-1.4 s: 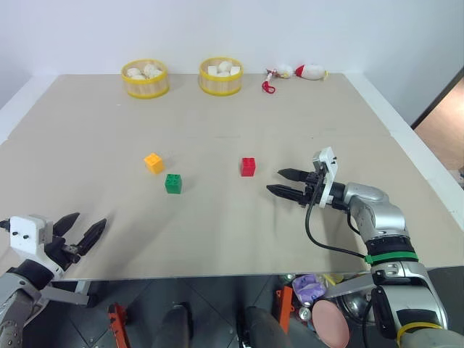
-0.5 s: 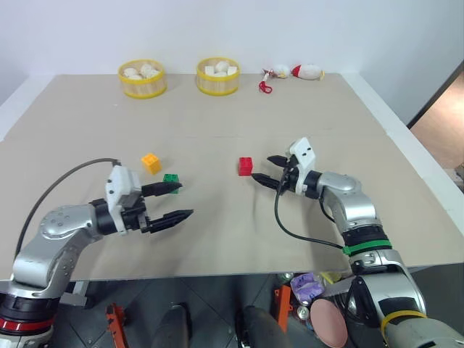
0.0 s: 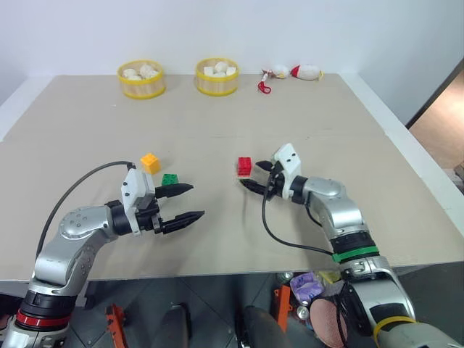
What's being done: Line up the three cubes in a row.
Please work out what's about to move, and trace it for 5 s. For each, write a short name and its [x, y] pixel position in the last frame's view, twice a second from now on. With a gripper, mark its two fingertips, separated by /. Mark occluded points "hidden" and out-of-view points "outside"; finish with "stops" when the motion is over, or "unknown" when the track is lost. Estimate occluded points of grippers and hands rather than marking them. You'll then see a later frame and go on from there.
red cube: [244, 166] [244, 166] [244, 166] [244, 166] [244, 164] [244, 162] [240, 159] [244, 184] [244, 198] [244, 201] [243, 202]
left gripper: [194, 186]/[205, 212] [194, 185]/[206, 211] [195, 185]/[207, 209] [194, 184]/[208, 208] [194, 184]/[208, 208] [194, 185]/[208, 208] [181, 188]/[195, 210] [173, 196]/[185, 220] stops
right gripper: [255, 163]/[239, 180] [254, 163]/[238, 177] [254, 163]/[236, 175] [252, 163]/[234, 175] [251, 163]/[235, 173] [250, 162]/[238, 170] [245, 160]/[235, 169] [249, 182]/[243, 195] [250, 193]/[246, 208] [249, 195]/[246, 211] [247, 196]/[244, 211]

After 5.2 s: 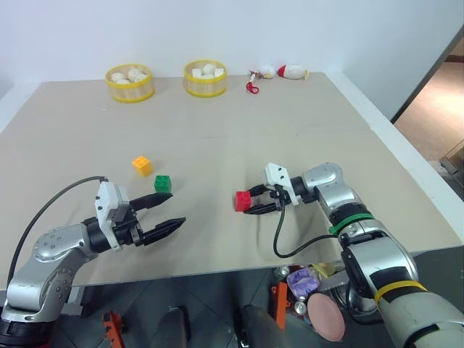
green cube: [163, 185] [164, 185] [165, 184] [166, 184] [165, 184] [167, 180] [168, 171] [170, 161] [181, 176] [198, 205] [210, 203]
left gripper: [173, 194]/[186, 217] [158, 197]/[175, 211] [144, 199]/[164, 205] [135, 195]/[158, 195] [148, 190]/[169, 191] [156, 183]/[176, 186] [159, 174]/[177, 177] [163, 165]/[177, 169] [175, 178]/[187, 186] [193, 203]/[200, 216] [204, 199]/[210, 213]
right gripper: [246, 194]/[243, 212] [245, 160]/[240, 178] [245, 126]/[238, 144] [235, 119]/[228, 137] [235, 142]/[231, 162] [234, 151]/[231, 172] [233, 150]/[231, 171] [233, 150]/[231, 171] [238, 154]/[236, 176] [253, 166]/[253, 188] [267, 176]/[268, 197]

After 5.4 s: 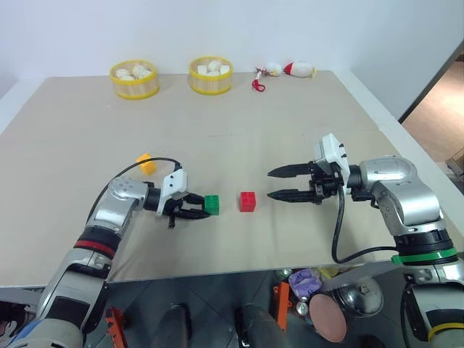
yellow cube: [147, 164] [147, 164] [146, 164] [144, 164] [143, 165] [144, 165] [143, 165] [143, 164] [146, 162] [150, 158] [166, 193]
left gripper: [206, 200]/[211, 214] [210, 199]/[214, 212] [194, 193]/[201, 212] [175, 186]/[185, 211] [150, 186]/[167, 204] [124, 180]/[149, 182] [121, 173]/[148, 172] [129, 165]/[154, 167] [140, 160]/[161, 163] [150, 154]/[167, 159] [180, 189]/[184, 202]
right gripper: [267, 174]/[267, 195] [265, 172]/[265, 193] [262, 166]/[261, 187] [257, 158]/[256, 179] [246, 150]/[244, 171] [230, 141]/[224, 160] [229, 137]/[222, 157] [231, 135]/[224, 154] [232, 134]/[225, 153] stops

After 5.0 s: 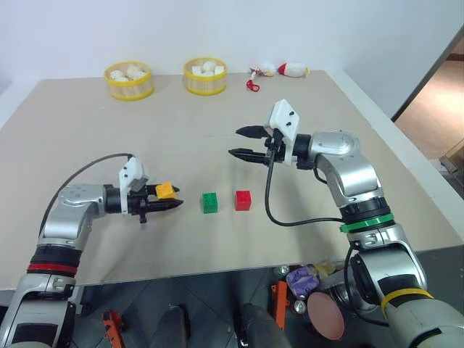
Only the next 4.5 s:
yellow cube: [166, 193] [177, 213] [180, 207] [178, 201] [175, 207] stops
left gripper: [180, 189]/[184, 202] [191, 211]/[192, 225] [194, 204]/[195, 218] [192, 198]/[193, 211] [188, 205]/[190, 217] [191, 203]/[193, 216] [191, 200]/[191, 226] [186, 195]/[188, 223] [168, 182]/[173, 210] [144, 167]/[154, 194]
right gripper: [235, 131]/[228, 151] [238, 130]/[231, 150] [239, 131]/[232, 151] [239, 131]/[231, 151] [239, 132]/[231, 152] [240, 132]/[232, 152] [240, 132]/[232, 152] [240, 146]/[236, 166] [241, 161]/[241, 182] [239, 162]/[239, 183]

